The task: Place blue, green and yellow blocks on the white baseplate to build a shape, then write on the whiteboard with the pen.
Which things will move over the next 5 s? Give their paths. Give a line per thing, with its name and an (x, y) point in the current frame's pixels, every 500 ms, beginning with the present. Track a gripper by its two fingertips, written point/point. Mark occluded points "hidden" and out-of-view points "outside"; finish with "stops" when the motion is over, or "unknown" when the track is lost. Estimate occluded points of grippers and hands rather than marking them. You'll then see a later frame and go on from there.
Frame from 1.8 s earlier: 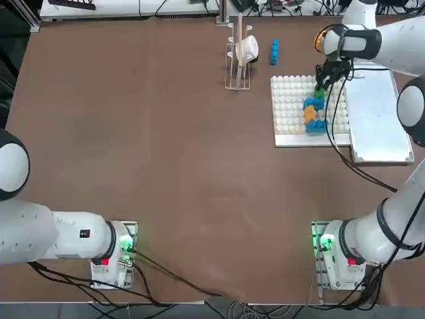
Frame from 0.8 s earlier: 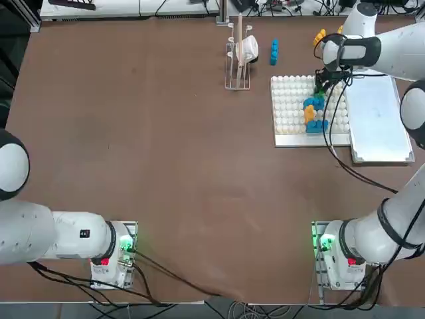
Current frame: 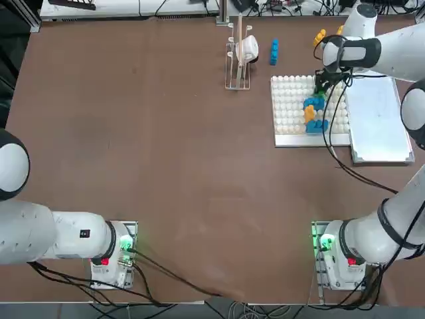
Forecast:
right gripper: (316, 91)/(323, 92) (316, 91)/(323, 92) (313, 92)/(325, 93) (315, 76)/(331, 78) (310, 62)/(327, 63) (302, 51)/(319, 50) (292, 43)/(308, 43) (282, 43)/(297, 43) (273, 44)/(288, 45) (269, 48)/(283, 49) (268, 51)/(282, 53)

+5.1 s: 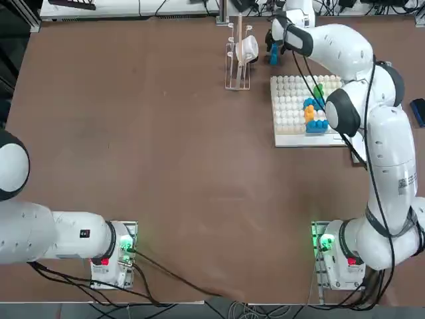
long blue block: (274, 52) (275, 52) (277, 49) (284, 38) (296, 40) (311, 52) (315, 64) (314, 72) (313, 76) (311, 80) (311, 81)
right gripper: (268, 51)/(282, 54) (270, 51)/(280, 53) (273, 47)/(281, 50) (280, 35)/(288, 39) (294, 35)/(301, 42) (309, 47)/(315, 56) (315, 59)/(319, 69) (315, 67)/(318, 77) (314, 71)/(316, 81) (312, 75)/(315, 84) (312, 77)/(314, 86)

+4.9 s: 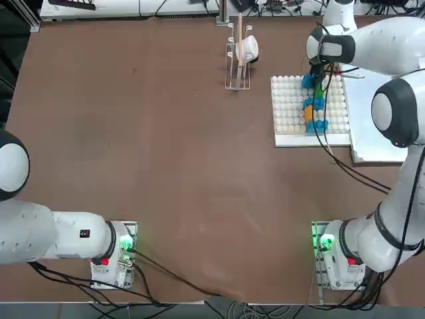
right gripper: (312, 76)/(314, 86) (312, 78)/(314, 87) (312, 79)/(314, 88) (312, 79)/(314, 89) (312, 79)/(314, 90) (311, 72)/(317, 90) (314, 58)/(326, 71) (320, 49)/(334, 59) (326, 47)/(341, 57) (334, 46)/(349, 57) (341, 50)/(353, 64)

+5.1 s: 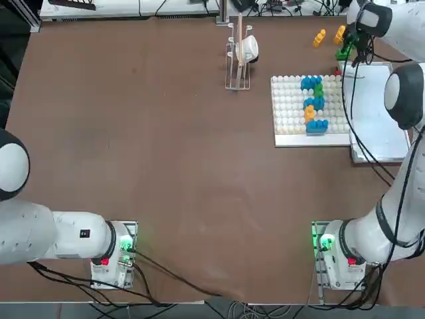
white marker pen with red cap: (349, 75) (349, 75) (349, 75) (349, 75) (349, 75) (349, 75) (353, 73) (362, 70) (370, 67) (376, 69) (379, 78)
right gripper: (343, 51)/(353, 66) (347, 59)/(351, 76) (346, 63)/(350, 78) (345, 66)/(348, 80) (345, 68)/(347, 80) (345, 70)/(346, 79) (349, 69)/(350, 76) (359, 65)/(358, 73) (368, 61)/(366, 70) (374, 64)/(372, 73) (378, 73)/(376, 82)

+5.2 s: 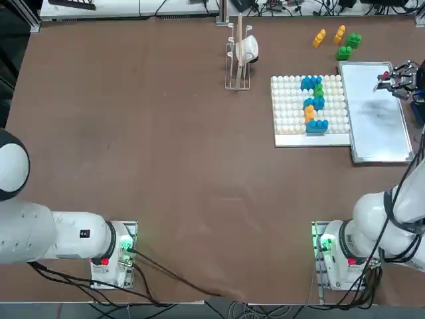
white marker pen with red cap: (381, 82) (382, 88) (383, 94) (384, 97) (382, 98) (379, 97) (375, 96) (372, 95) (369, 94) (371, 93) (374, 92)
right gripper: (379, 77)/(378, 86) (381, 83)/(379, 92) (382, 89)/(381, 98) (382, 92)/(382, 101) (381, 93)/(380, 102) (378, 93)/(377, 101) (374, 92)/(373, 101) (371, 91)/(370, 99) (369, 89)/(368, 98) (371, 88)/(370, 96) (373, 87)/(373, 95)

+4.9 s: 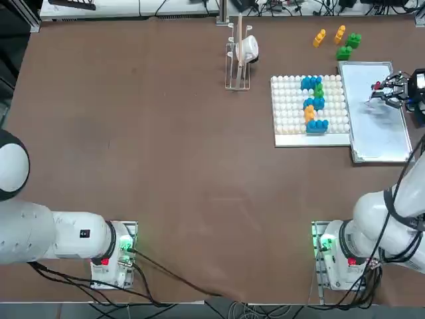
white marker pen with red cap: (373, 92) (377, 91) (373, 88) (368, 87) (366, 86) (370, 78) (371, 65) (365, 56) (357, 50) (353, 55) (351, 60)
right gripper: (373, 87)/(372, 95) (376, 86)/(375, 95) (372, 83)/(371, 92) (367, 82)/(367, 90) (365, 80)/(365, 89) (369, 74)/(369, 83) (371, 62)/(370, 70) (366, 51)/(364, 60) (357, 45)/(355, 54) (352, 49)/(350, 58) (351, 55)/(349, 63)

